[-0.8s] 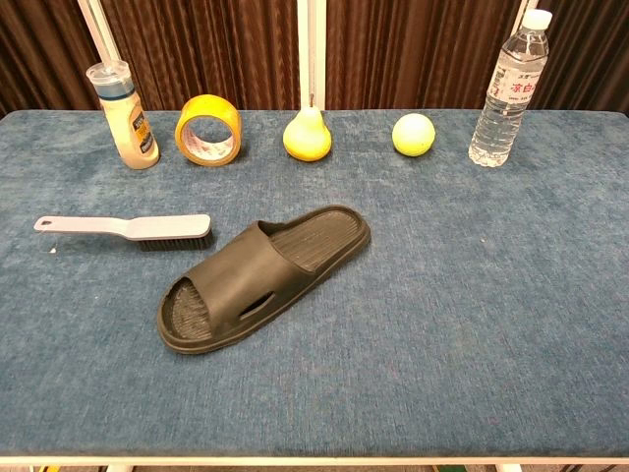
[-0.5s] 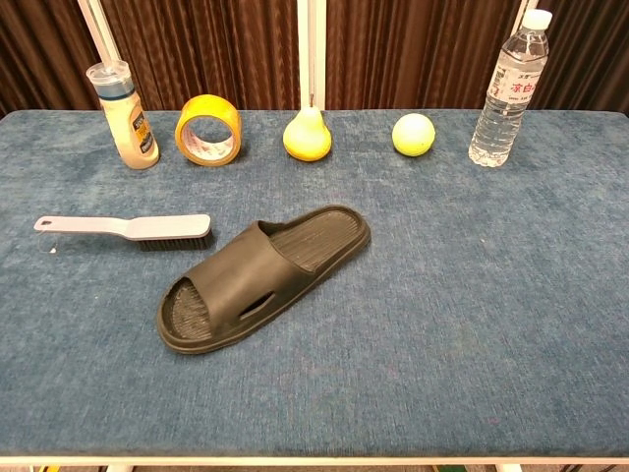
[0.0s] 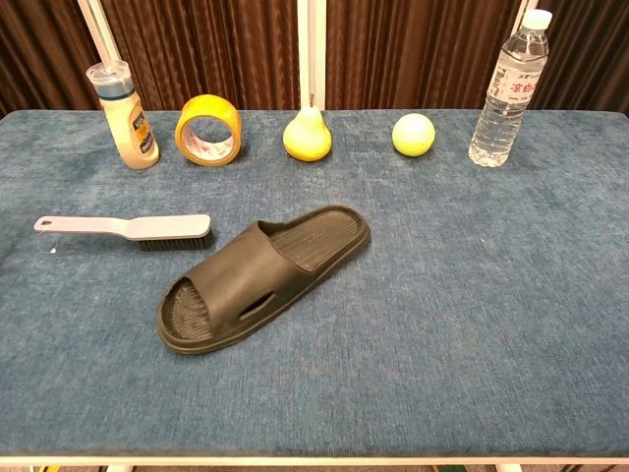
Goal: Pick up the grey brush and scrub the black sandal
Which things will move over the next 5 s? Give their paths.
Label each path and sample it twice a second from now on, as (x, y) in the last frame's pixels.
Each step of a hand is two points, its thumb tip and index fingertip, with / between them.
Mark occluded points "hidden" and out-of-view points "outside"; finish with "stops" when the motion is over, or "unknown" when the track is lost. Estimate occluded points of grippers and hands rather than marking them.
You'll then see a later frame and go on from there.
grey brush: (134, 230) (134, 230) (134, 230) (134, 230) (138, 229) (144, 228) (153, 215) (147, 143) (144, 129) (147, 184) (183, 228)
left robot hand: outside (21, 223)/(66, 188) (46, 240)/(83, 209) (57, 259)/(95, 231) (76, 263)/(108, 240) (99, 260)/(104, 242) (108, 236)/(102, 224) (94, 178)/(86, 172) (83, 171)/(79, 168) (86, 215)/(84, 213) (121, 247)/(116, 244)
right robot hand: outside outside outside outside outside outside outside outside (548, 233)/(456, 121) (416, 246)/(320, 167) (372, 260)/(288, 202)

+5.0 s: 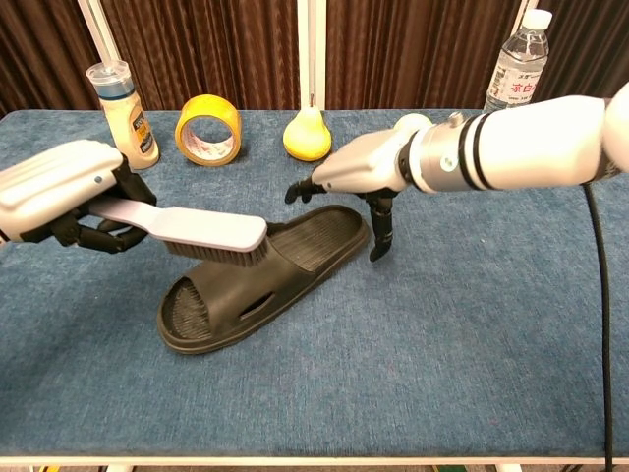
grey brush: (183, 228) (189, 221) (199, 214) (195, 253) (194, 235) (193, 240) (186, 254) (190, 222) (185, 284) (154, 226) (144, 222)
left robot hand: (121, 247)/(116, 244) (132, 242)/(125, 240) (144, 236)/(136, 234) (139, 280)/(133, 275) (143, 251)/(136, 248) (146, 254)/(138, 250) (137, 269)/(130, 263) (140, 237)/(132, 234) (136, 293)/(132, 285) (106, 243)/(99, 239) (93, 239)/(86, 234)
right robot hand: (372, 260)/(288, 202) (366, 257)/(294, 211) (362, 256)/(300, 218) (360, 253)/(297, 216) (358, 255)/(296, 218) (357, 255)/(295, 219) (358, 255)/(295, 218) (356, 256)/(293, 219) (354, 253)/(292, 216) (367, 254)/(287, 198) (469, 176)/(380, 93)

